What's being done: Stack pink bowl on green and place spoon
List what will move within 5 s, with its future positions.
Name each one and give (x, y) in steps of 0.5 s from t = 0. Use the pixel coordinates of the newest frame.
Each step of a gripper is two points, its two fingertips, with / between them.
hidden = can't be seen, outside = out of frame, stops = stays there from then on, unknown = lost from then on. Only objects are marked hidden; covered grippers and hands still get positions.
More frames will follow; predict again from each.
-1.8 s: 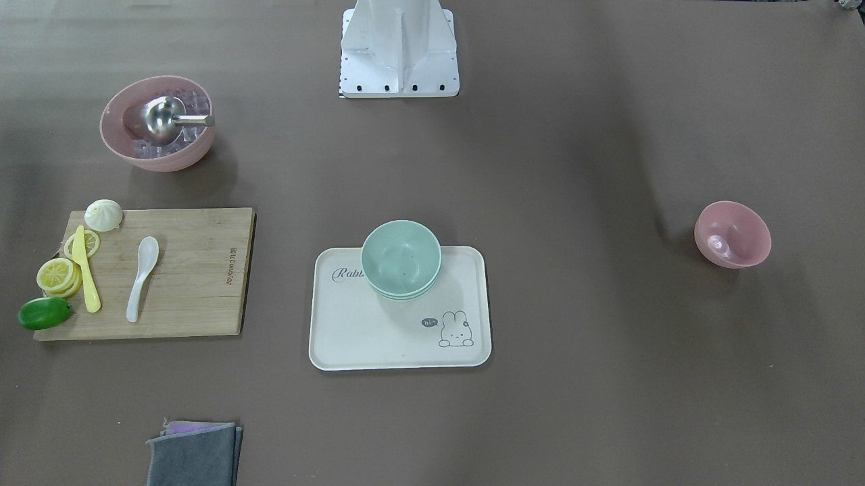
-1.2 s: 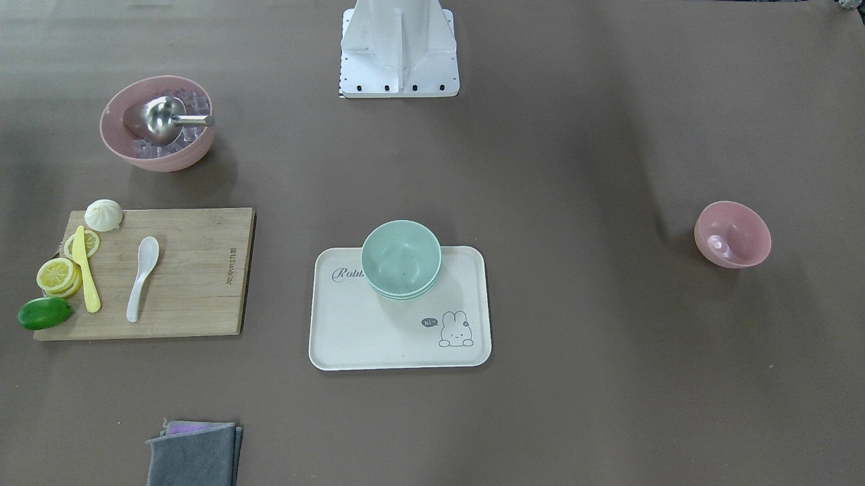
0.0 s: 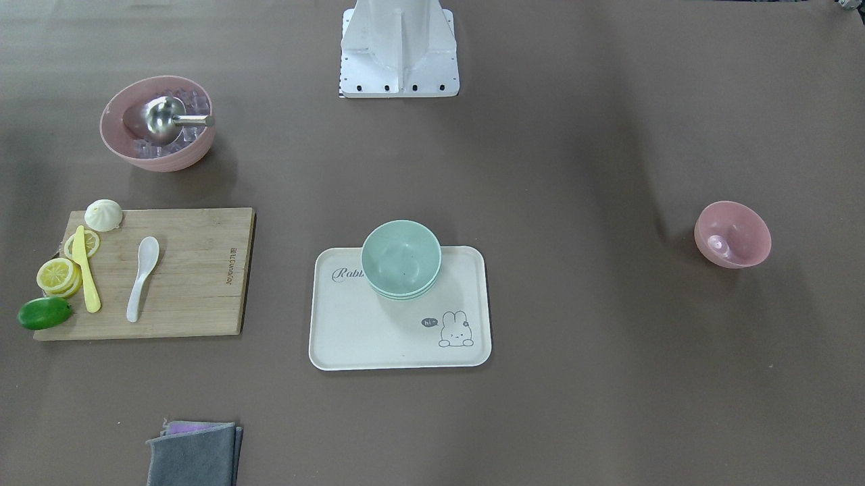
small pink bowl: (733, 235) (733, 235) (733, 235) (733, 235) (733, 235) (733, 235) (733, 235) (733, 235) (733, 235) (733, 235) (693, 252)
robot's left gripper: outside outside outside outside outside outside outside/(857, 178) (829, 209)/(785, 207) (798, 236)/(757, 234) (771, 241)/(742, 239) (740, 251)/(738, 251)

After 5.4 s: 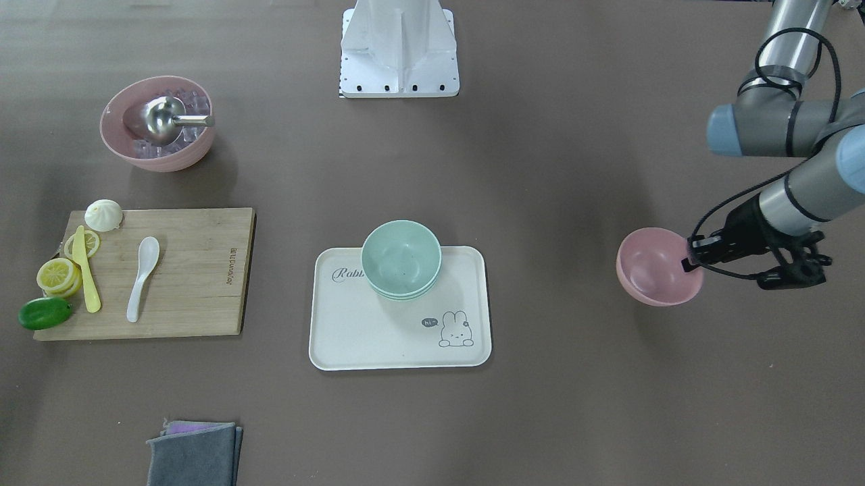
small pink bowl: (660, 267) (496, 250) (417, 240) (390, 236) (391, 233) (394, 241) (396, 250) stops
white soup spoon: (142, 274) (142, 274) (142, 274) (142, 274) (142, 274) (142, 274) (142, 274) (142, 274) (150, 274) (180, 275) (210, 276)
robot's left gripper: (686, 267)/(684, 267) (524, 247)/(522, 247) (436, 236)/(433, 237) (428, 232)/(425, 233) (426, 230)/(424, 230) (422, 235)/(419, 235) (430, 245)/(427, 245) (436, 251)/(433, 251) (475, 251)/(430, 255) (506, 241)/(456, 245) (552, 227)/(504, 227)
robot's right gripper: outside (85, 284)/(31, 286) (140, 281)/(90, 279) (155, 279)/(108, 277) (160, 279)/(112, 277) (163, 280)/(116, 278) (164, 280)/(117, 278) (167, 279)/(121, 276) (164, 280)/(125, 278) (155, 280)/(143, 280) (192, 287)/(180, 286)

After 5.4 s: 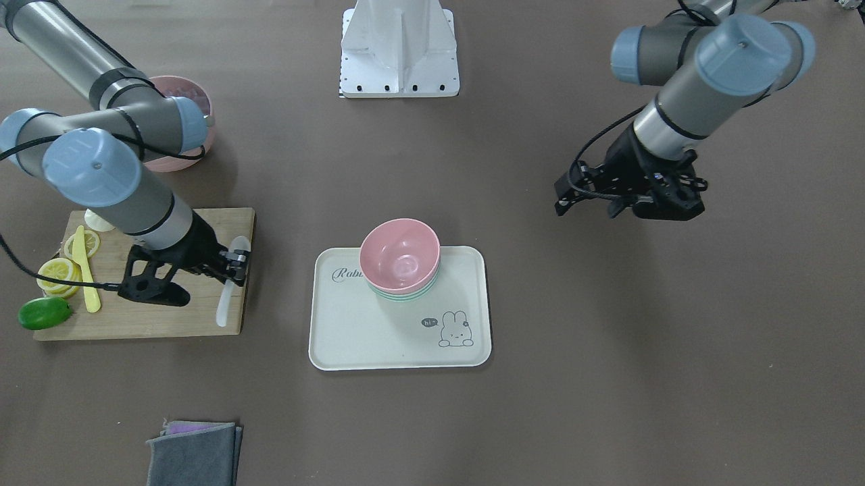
white soup spoon: (232, 277) (284, 277) (335, 278) (386, 278) stops
robot's left gripper: (639, 209)/(591, 204) (680, 207)/(633, 201) (681, 207)/(634, 201) (683, 208)/(636, 202) (717, 208)/(669, 202) (807, 202)/(756, 192) (864, 179)/(813, 171) outside/(820, 162) outside/(822, 161) outside/(841, 156) outside/(848, 157)
robot's right gripper: (287, 280)/(276, 278) (378, 265)/(366, 263) (405, 271)/(392, 268) (408, 276)/(373, 269) (279, 272)/(224, 270) (93, 271)/(33, 273) outside outside outside outside outside

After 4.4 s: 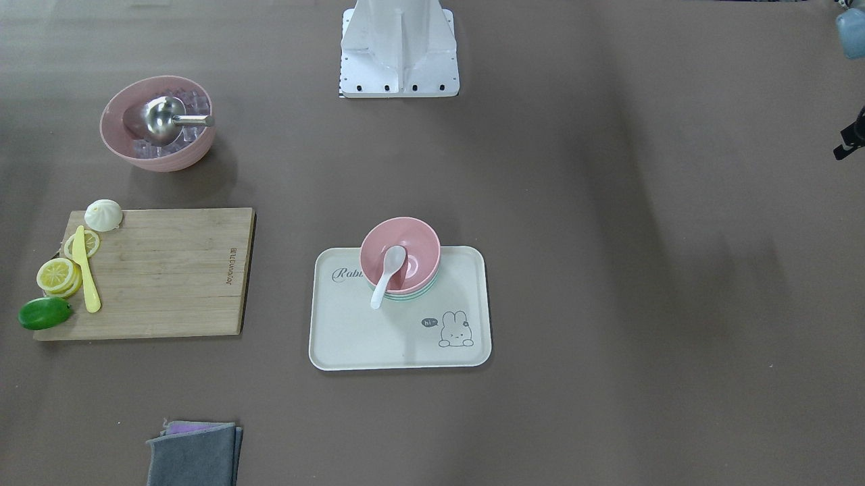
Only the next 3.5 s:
robot's left gripper: outside/(838, 157) outside/(848, 157) outside/(848, 158) outside/(850, 160) outside/(856, 159) outside/(862, 158) outside outside

